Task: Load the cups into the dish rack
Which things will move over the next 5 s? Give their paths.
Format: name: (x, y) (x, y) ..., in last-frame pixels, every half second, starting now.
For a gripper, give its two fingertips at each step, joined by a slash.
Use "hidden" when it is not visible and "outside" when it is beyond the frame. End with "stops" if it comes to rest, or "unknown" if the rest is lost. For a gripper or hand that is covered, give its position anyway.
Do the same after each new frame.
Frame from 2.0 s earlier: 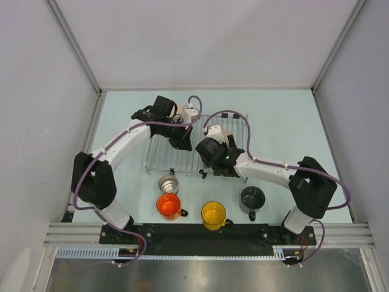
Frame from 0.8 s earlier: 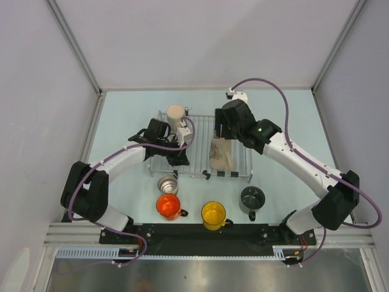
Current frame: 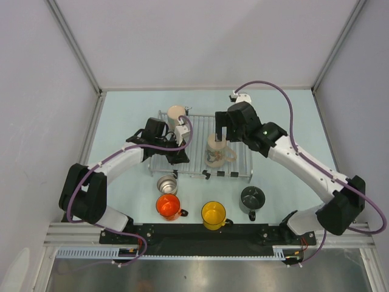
beige patterned mug: (217, 151) (217, 151) (217, 150) (220, 146) (228, 138) (232, 126) (234, 122) stops
robot's left gripper: (189, 160)/(189, 160) (189, 160)/(189, 160) (189, 160)/(189, 160) (189, 160)/(189, 160) (189, 160)/(189, 160) (189, 161)/(189, 161) (189, 162)/(189, 162) (189, 162)/(189, 162) (189, 163)/(189, 163) (180, 150)/(180, 150) (165, 158)/(165, 158)
robot's right gripper: (217, 133)/(239, 131) (210, 146)/(231, 141) (208, 147)/(228, 141) (210, 145)/(227, 140) (219, 137)/(237, 133) (223, 122)/(240, 119) (225, 118)/(242, 116) (224, 118)/(243, 117) (228, 105)/(250, 105) (204, 137)/(228, 129) (193, 205)/(209, 188)

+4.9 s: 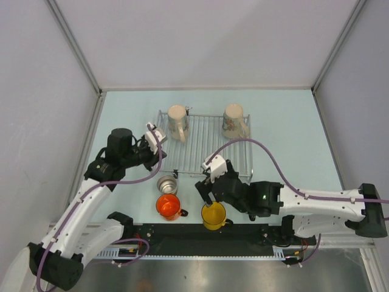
orange mug: (170, 206) (170, 206) (170, 206) hidden hidden (188, 179) (197, 145) (189, 132) (186, 126) (185, 121) (182, 121)
robot's left gripper: (166, 154)/(166, 154) (163, 160)/(163, 160) (160, 157)/(160, 157) (159, 157)/(159, 157) (158, 157)/(158, 157) (151, 141)/(160, 149) (173, 150)/(177, 167) (181, 151)/(181, 165) (188, 143)/(191, 151) (190, 140)/(192, 142) (187, 140)/(188, 140)
robot's right gripper: (201, 190)/(218, 176) (171, 229)/(182, 208) (162, 229)/(170, 210) (166, 217)/(170, 208) (167, 211)/(167, 211) (173, 193)/(173, 193) (206, 146)/(206, 146) (192, 135)/(192, 134) (191, 129)/(191, 128) (189, 125)/(189, 125) (181, 127)/(181, 127)

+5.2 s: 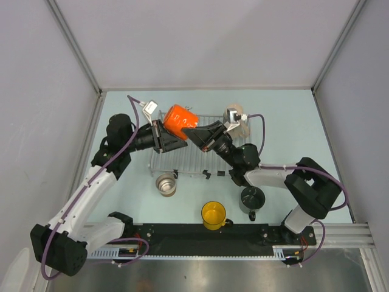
orange mug: (181, 122) (187, 129) (200, 127) (210, 124) (210, 123) (205, 121) stops
robot's left gripper: (187, 143)/(187, 143) (185, 144)/(186, 145) (191, 135)/(193, 136) (200, 137)/(202, 138) (201, 136)/(203, 137) (199, 134)/(201, 134) (197, 132)/(205, 137) (201, 136)/(211, 141) (186, 129)/(196, 140) (168, 159)/(176, 169) (168, 158)/(176, 168)
robot's right gripper: (181, 130)/(181, 130) (185, 164)/(185, 161) (197, 179)/(199, 170) (225, 173)/(231, 163) (224, 176)/(232, 166) (220, 180)/(228, 170) (221, 178)/(229, 167) (220, 178)/(228, 168) (205, 182)/(216, 174) (200, 213)/(210, 202) (202, 224)/(210, 215)

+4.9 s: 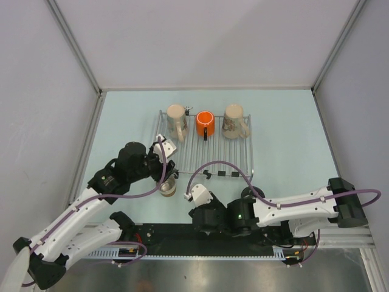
yellow mug: hidden (215, 216) (208, 200) (205, 169) (203, 149) (192, 141) (184, 134) (179, 135) (174, 133) (174, 133) (175, 114)
robot's left gripper: (168, 159)/(176, 169) (167, 157)/(175, 166) (165, 155)/(174, 166) (174, 149)/(183, 160) (187, 163)/(193, 173) (187, 159)/(192, 167) (187, 154)/(189, 156) (181, 154)/(185, 156) (176, 148)/(177, 149) (174, 149)/(176, 149) (175, 133)/(177, 134)
robot's right gripper: (202, 221)/(211, 211) (205, 228)/(210, 221) (204, 218)/(204, 217) (214, 162)/(214, 161) (192, 142)/(192, 141) (185, 137)/(185, 136) (185, 132)/(184, 132) (180, 131)/(179, 132) (175, 132)/(175, 133) (176, 138)/(174, 140) (187, 173)/(188, 178)

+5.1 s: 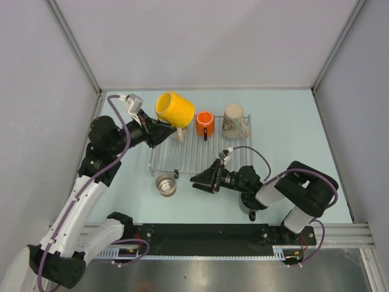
yellow mug: (175, 110) (205, 124) (222, 136) (232, 145) (236, 149) (234, 152) stops
robot's left gripper: (174, 126)/(176, 127) (197, 135)/(198, 136) (216, 146)/(218, 148) (218, 155)/(220, 156) (226, 156)/(227, 158) (224, 160)/(230, 168) (218, 138)/(225, 148) (182, 147)/(190, 159) (179, 150)/(187, 162) stops
robot's right gripper: (190, 178)/(192, 183) (213, 175)/(209, 160) (215, 174)/(225, 163) (218, 175)/(230, 162) (220, 174)/(232, 162) (220, 172)/(233, 161) (219, 171)/(234, 161) (217, 187)/(235, 179) (236, 204)/(256, 199) (233, 207)/(251, 203) (231, 205)/(243, 203)

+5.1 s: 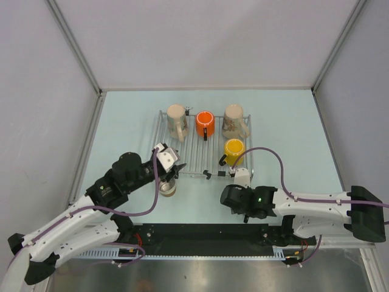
dark gray mug: (248, 203) (230, 198) (217, 168) (206, 137) (195, 136) (192, 132) (191, 127) (188, 129) (185, 129) (181, 129) (179, 128)
robot's left gripper: (178, 151)/(186, 163) (177, 151)/(185, 162) (176, 129)/(187, 142) (185, 152)/(190, 162) (187, 149)/(191, 160) (186, 151)/(189, 163) (187, 153)/(190, 163) (188, 150)/(192, 158) (186, 147)/(191, 150) (181, 144)/(183, 144) (179, 143)/(181, 142)
robot's right gripper: (233, 205)/(240, 203) (226, 202)/(227, 201) (210, 170)/(211, 169) (200, 135)/(201, 135) (190, 134)/(190, 134) (189, 129)/(190, 129) (189, 122)/(189, 122) (185, 128)/(185, 127) (185, 131)/(185, 131) (177, 131)/(177, 131) (174, 129)/(174, 129)

